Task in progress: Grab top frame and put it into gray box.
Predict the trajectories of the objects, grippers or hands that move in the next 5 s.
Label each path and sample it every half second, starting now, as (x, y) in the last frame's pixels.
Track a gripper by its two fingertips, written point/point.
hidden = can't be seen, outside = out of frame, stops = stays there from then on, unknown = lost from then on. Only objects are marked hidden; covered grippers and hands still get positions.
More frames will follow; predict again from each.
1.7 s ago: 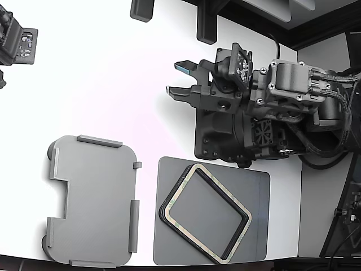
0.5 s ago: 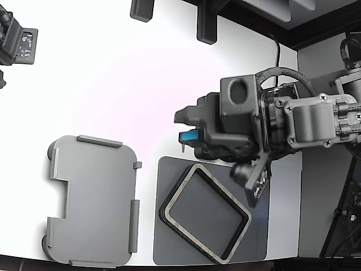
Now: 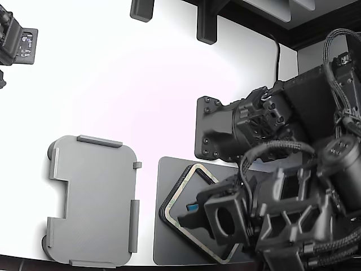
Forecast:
black robot gripper: (187, 207)/(178, 220) (205, 227)/(197, 243) (223, 247)/(215, 265) (220, 248)/(214, 264) (219, 250)/(213, 264) (218, 247)/(211, 260) (215, 246)/(209, 258) (211, 245)/(207, 256) (209, 245)/(205, 255) (208, 246)/(205, 255) (209, 251)/(207, 258)

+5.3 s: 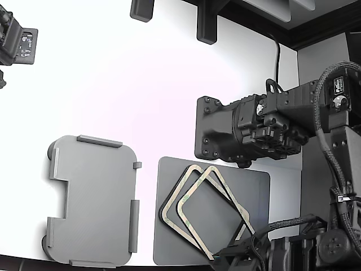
rectangular frame with beige tape: (217, 219) (200, 227) (186, 220) (112, 203) (102, 204) (97, 207) (97, 205) (96, 202) stops
black robot gripper: (213, 256)/(210, 262) (199, 236)/(197, 241) (177, 167)/(176, 175) (137, 171)/(136, 176) (131, 180)/(130, 185) (127, 183)/(125, 188) (127, 181)/(126, 187) (127, 179)/(126, 184) (128, 176)/(127, 182) stops

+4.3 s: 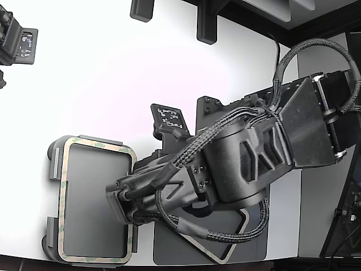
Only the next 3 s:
black robot gripper: (129, 176)/(127, 181) (128, 175)/(127, 181) (127, 175)/(126, 181) (127, 172)/(125, 180) (127, 154)/(120, 165) (133, 105)/(120, 114) (166, 56)/(159, 82)

